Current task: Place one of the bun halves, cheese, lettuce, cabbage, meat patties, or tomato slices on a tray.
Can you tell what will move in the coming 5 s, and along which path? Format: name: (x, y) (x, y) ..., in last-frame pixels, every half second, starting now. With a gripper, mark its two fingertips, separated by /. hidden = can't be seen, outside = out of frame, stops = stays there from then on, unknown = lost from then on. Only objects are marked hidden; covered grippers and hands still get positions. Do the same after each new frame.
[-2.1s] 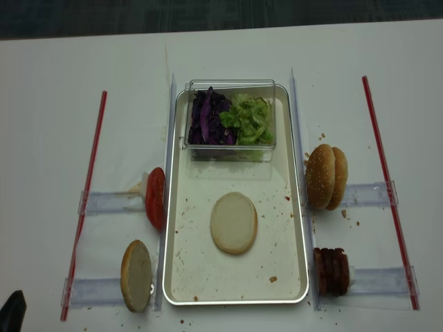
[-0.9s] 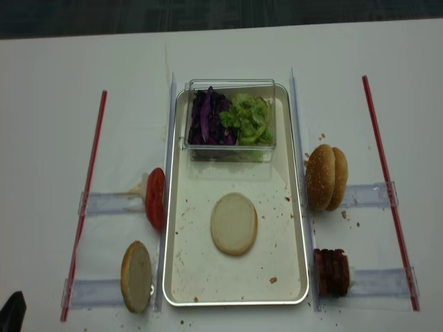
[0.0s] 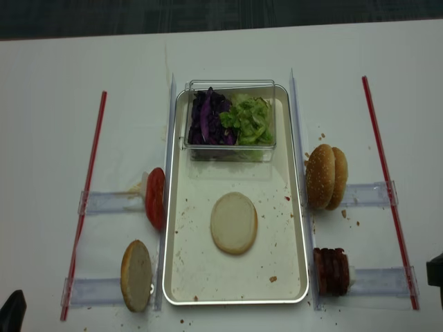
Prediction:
right gripper: (442, 306)/(442, 306) (426, 293)/(442, 295) (425, 292)/(442, 293) (422, 270)/(442, 271) (408, 190)/(438, 190) (386, 110)/(419, 110) (369, 96)/(400, 96) (335, 101)/(365, 97) (293, 113)/(320, 103) (250, 126)/(276, 110) (239, 129)/(257, 116)

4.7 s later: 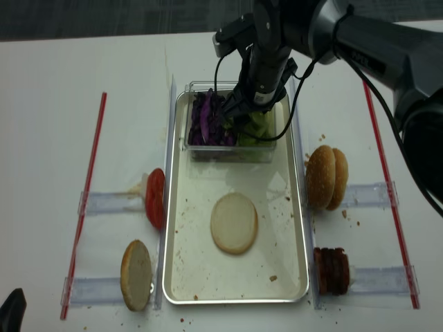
green lettuce leaf: (248, 116) (248, 117) (246, 110) (237, 70) (233, 60) (241, 74) (267, 126) (273, 157) (262, 180) (248, 204) (241, 221)
right gripper: (235, 131)/(260, 113) (241, 128)/(256, 118) (244, 116)/(250, 113) (236, 67)/(242, 65) (234, 58)/(240, 56) (246, 74)/(252, 72) (274, 126)/(280, 123) (281, 156)/(287, 154) (270, 178)/(276, 175) (256, 201)/(263, 199) (249, 218)/(255, 215)

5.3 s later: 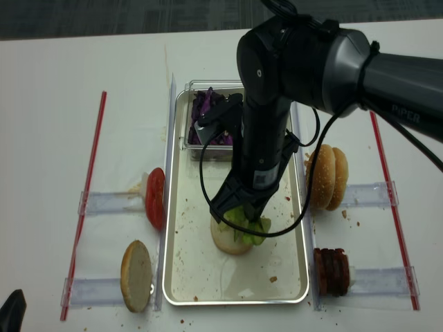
green lettuce leaf: (244, 225) (242, 224) (236, 216) (234, 225) (233, 227) (232, 227) (232, 226) stops
right gripper: (249, 222)/(255, 219) (245, 220)/(251, 217) (237, 209)/(243, 206) (236, 219)/(242, 217) (235, 222)/(241, 219) (228, 230)/(251, 208) (222, 227)/(258, 188) (258, 178)/(299, 146) (320, 108)/(368, 91) (382, 73)/(436, 69) (405, 156)/(440, 153)

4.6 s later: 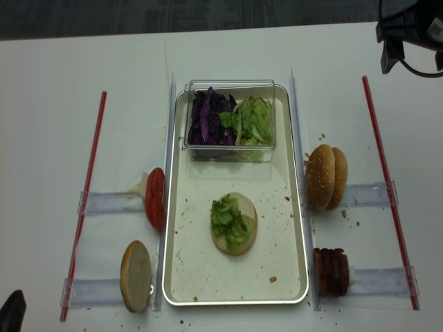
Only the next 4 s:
right gripper: (384, 74)/(439, 70) (408, 167)/(441, 164) (432, 260)/(442, 259) (442, 318)/(442, 318) outside outside outside outside outside

